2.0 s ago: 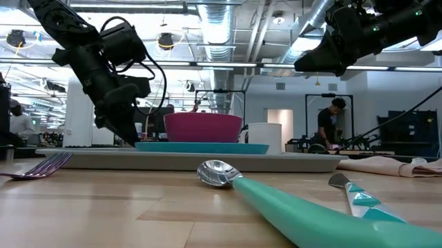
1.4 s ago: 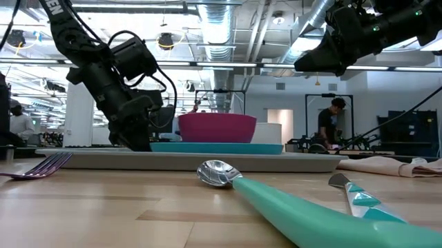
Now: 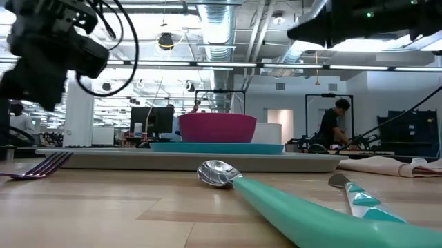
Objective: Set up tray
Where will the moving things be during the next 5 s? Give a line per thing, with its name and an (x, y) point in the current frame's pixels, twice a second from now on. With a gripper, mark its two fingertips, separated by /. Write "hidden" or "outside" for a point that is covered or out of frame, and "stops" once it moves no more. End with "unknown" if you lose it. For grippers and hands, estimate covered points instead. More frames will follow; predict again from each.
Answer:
robot's left gripper: (52, 108)/(56, 102) outside outside outside/(5, 156) outside/(9, 155) (12, 161)/(22, 153) (6, 150)/(17, 141) outside outside outside outside
robot's right gripper: (287, 33)/(287, 35) (284, 30)/(286, 32) (277, 34)/(280, 36) (262, 34)/(266, 36) (261, 25)/(264, 27) (259, 30)/(262, 31) stops

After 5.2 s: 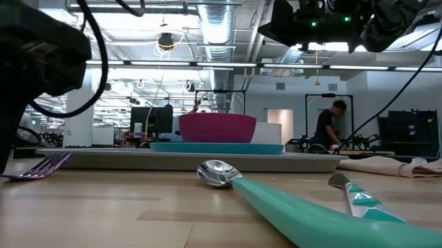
purple metal fork: (29, 169) (38, 170) (57, 152) (80, 129) (102, 106) (116, 138) hidden hidden hidden hidden hidden
robot's left gripper: outside outside (1, 151)/(1, 151) (75, 65)/(75, 65) (101, 110)/(102, 110) (121, 139)/(121, 139) (122, 160)/(123, 160) (122, 159)/(127, 158) (131, 153)/(134, 152) (122, 153)/(122, 153) (122, 153)/(123, 153)

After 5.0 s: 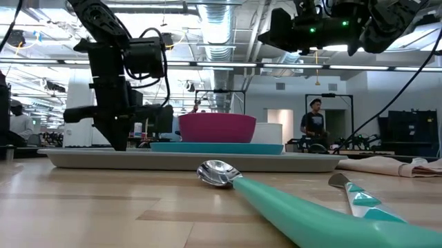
teal plate: (216, 148) (223, 148) (231, 148) stops
pink bowl: (218, 128) (224, 129) (231, 129) stops
gray tray: (193, 161) (202, 161) (211, 161) stops
white mug: (264, 138) (270, 138) (275, 138) stops
robot's left gripper: (122, 153)/(123, 153) (130, 159)/(130, 159) (139, 159)/(139, 159) (145, 157)/(145, 157) (144, 158)/(144, 158) (146, 157)/(146, 157) (143, 154)/(143, 154) (116, 156)/(116, 156) (122, 165)/(122, 165) (141, 158)/(141, 158) (164, 73)/(164, 73)

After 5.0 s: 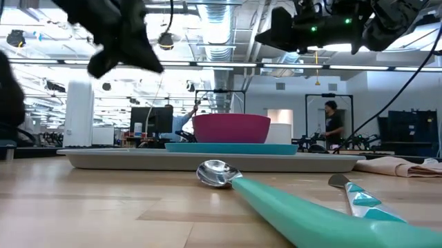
green-handled spoon: (307, 214) (307, 214) (307, 214) (307, 214) (307, 214) (307, 214) (307, 214) (308, 215) (305, 216) (301, 216) (298, 216)
robot's left gripper: (164, 73)/(164, 73) (160, 60)/(161, 56) (164, 52)/(166, 41) (136, 47)/(134, 30) (160, 114)/(165, 93) (166, 148)/(177, 132) (166, 138)/(182, 126) (223, 174)/(239, 165) (242, 150)/(251, 145) (191, 167)/(210, 160) (182, 175)/(200, 170)
robot's right gripper: (255, 38)/(258, 39) (258, 36)/(259, 39) (321, 33)/(312, 42) (268, 99)/(266, 105) (288, 113)/(285, 118) (280, 114)/(278, 119) (288, 122)/(285, 125) (323, 135)/(315, 137) (364, 142)/(350, 142) (385, 143)/(369, 143) (385, 143)/(368, 143)

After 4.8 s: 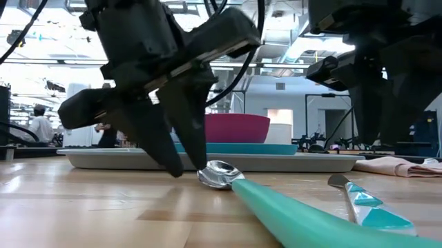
green-handled spoon: (298, 216) (298, 216) (298, 216) (298, 216) (300, 214) (136, 168) (86, 91) (105, 102) (127, 128) (139, 138) hidden
robot's left gripper: (181, 174)/(199, 169) (185, 174)/(202, 168) (194, 169)/(212, 163) (200, 181)/(217, 174) (204, 181)/(214, 177) (211, 121)/(211, 121) (123, 60)/(123, 60) (126, 63)/(126, 63) (142, 115)/(142, 115) (147, 135)/(147, 135) (152, 151)/(153, 151)
robot's right gripper: (385, 143)/(369, 143) (385, 143)/(368, 143) (385, 143)/(368, 143) (385, 143)/(369, 143) (386, 143)/(369, 143) (387, 144)/(370, 144) (391, 146)/(373, 145) (391, 145)/(373, 145) (371, 145)/(357, 144) (349, 145)/(338, 144) (349, 145)/(338, 144)

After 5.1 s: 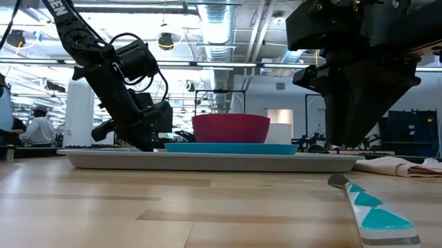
teal and white patterned knife: (373, 209) (373, 209) (373, 209) (373, 209) (373, 209) (373, 209) (365, 209) (345, 208) (318, 198) (285, 182) (266, 172)
robot's left gripper: (151, 152)/(152, 152) (152, 151)/(157, 149) (143, 119)/(148, 118) (162, 68)/(167, 63) (194, 27)/(202, 13) (251, 73)/(263, 55) (250, 39)/(259, 25) (244, 21)/(251, 7) outside (262, 72)/(268, 60) (246, 111)/(258, 92)
robot's right gripper: (349, 145)/(338, 144) (351, 146)/(339, 145) (370, 149)/(357, 147) (393, 117)/(377, 117) (390, 96)/(371, 94) (406, 170)/(353, 150) (374, 211)/(318, 187) (380, 221)/(346, 213) (350, 200)/(344, 200) (320, 175)/(319, 176) (285, 159)/(284, 160)

